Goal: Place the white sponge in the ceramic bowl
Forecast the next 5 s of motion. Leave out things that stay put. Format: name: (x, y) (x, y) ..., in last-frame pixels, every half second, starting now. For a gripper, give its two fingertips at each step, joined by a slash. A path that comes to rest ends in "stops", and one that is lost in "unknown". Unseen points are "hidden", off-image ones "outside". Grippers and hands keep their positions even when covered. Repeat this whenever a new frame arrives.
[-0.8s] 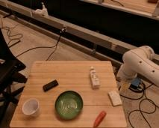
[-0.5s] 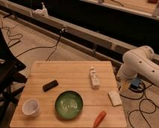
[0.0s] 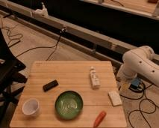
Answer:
robot's right gripper: (122, 91)/(119, 77) (122, 91)/(119, 77) (122, 91)/(119, 77) (122, 91)/(118, 77) (118, 95)/(113, 81) (114, 98)/(110, 85) (114, 98)/(111, 85) (113, 99)/(113, 88) (113, 99)/(115, 88) (114, 98)/(115, 91) (115, 94)/(115, 93)

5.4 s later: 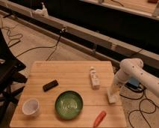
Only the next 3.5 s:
white sponge: (112, 95) (100, 96) (88, 97) (76, 98) (75, 98) (74, 96) (69, 100) (70, 103)
robot's right gripper: (113, 90)/(113, 89) (106, 85)/(106, 84) (91, 88)/(91, 87) (77, 91)/(77, 90) (75, 91)/(75, 90) (74, 90)/(74, 89) (69, 94)/(68, 91) (70, 101)/(68, 92)

